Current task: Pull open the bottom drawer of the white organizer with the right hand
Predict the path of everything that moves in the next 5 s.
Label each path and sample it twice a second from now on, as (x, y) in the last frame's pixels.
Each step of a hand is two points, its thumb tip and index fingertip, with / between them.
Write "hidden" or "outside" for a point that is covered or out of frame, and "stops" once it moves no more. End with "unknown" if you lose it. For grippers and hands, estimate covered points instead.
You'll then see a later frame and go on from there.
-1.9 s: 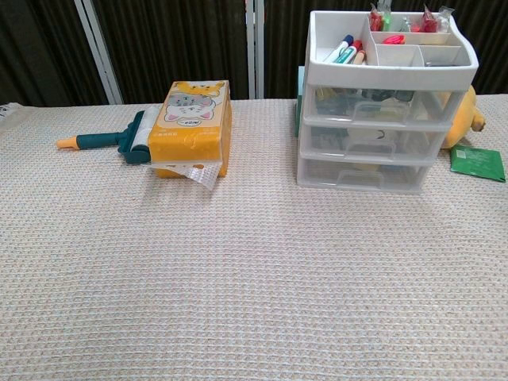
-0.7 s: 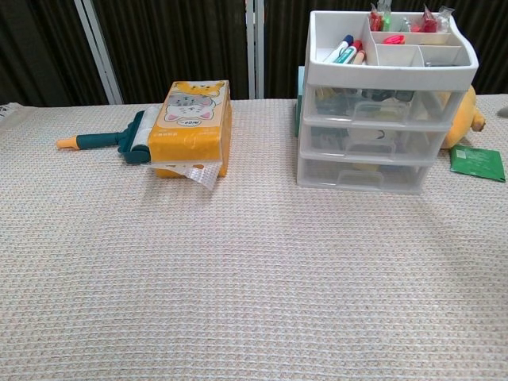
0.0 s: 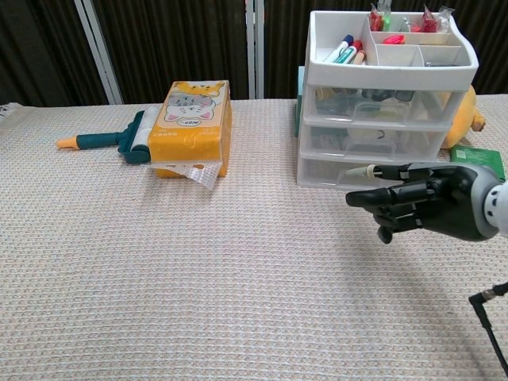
right robot hand: (345, 173)/(346, 198) (345, 176)/(339, 170) (343, 178)/(345, 166) (347, 177)/(351, 164) (345, 176)/(350, 164) (344, 176)/(353, 167) (349, 177)/(355, 166) (347, 172)/(354, 158) (347, 173)/(356, 160) (353, 176)/(363, 163) (360, 181)/(372, 169)

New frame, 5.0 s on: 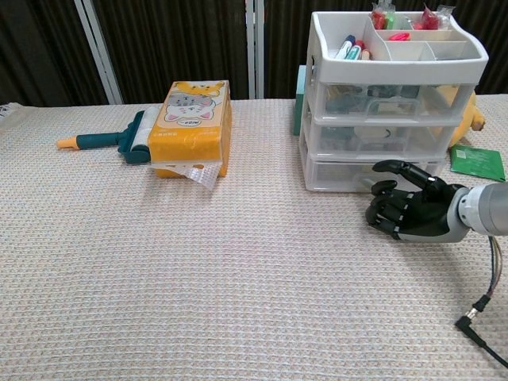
clear plastic drawer: (367, 160) (370, 164) (373, 170) (373, 171) (373, 171) (373, 171) (373, 171) (373, 171) (374, 177) (377, 187) (390, 201)
yellow eraser: hidden (376, 170) (380, 176) (381, 177) (381, 177) (381, 177) (381, 177) (381, 177) (382, 183) (387, 192) (400, 206)
right robot hand: (360, 181)/(372, 168) (360, 185)/(374, 175) (367, 196)/(381, 182) (370, 204)/(387, 188) (405, 196)/(427, 192) (461, 163)/(476, 188) (435, 169)/(450, 197) (410, 172)/(419, 201) (406, 186)/(412, 209) (411, 201)/(416, 214) (432, 216)/(438, 228)

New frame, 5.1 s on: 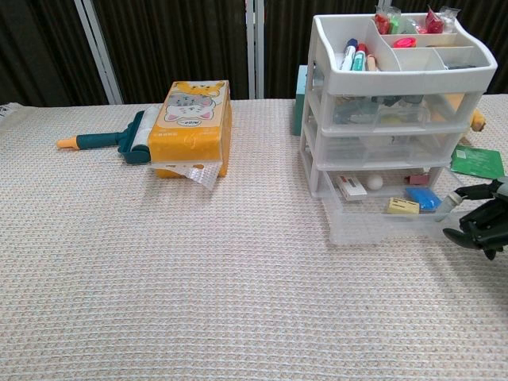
clear plastic drawer: (392, 204) (399, 211) stops
yellow eraser: (403, 209) (406, 215) (406, 215) (406, 215) (406, 215) (406, 215) (406, 215) (406, 215) (407, 214) (408, 214) (411, 202)
small white ball: (374, 182) (378, 188) stops
right robot hand: (436, 219)/(443, 231) (435, 206)/(451, 245) (448, 178)/(464, 230) (430, 161)/(440, 206) (416, 166)/(416, 198) (412, 181)/(410, 209) (410, 194)/(408, 220) (406, 198)/(401, 226) (406, 199)/(400, 224) (408, 202)/(401, 223) (413, 192)/(404, 211)

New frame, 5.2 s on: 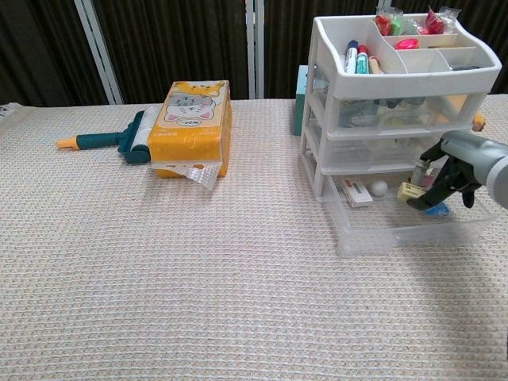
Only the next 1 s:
yellow eraser: (414, 194) (485, 152) hidden
right robot hand: (415, 185)/(406, 202) (487, 141)/(478, 161) outside

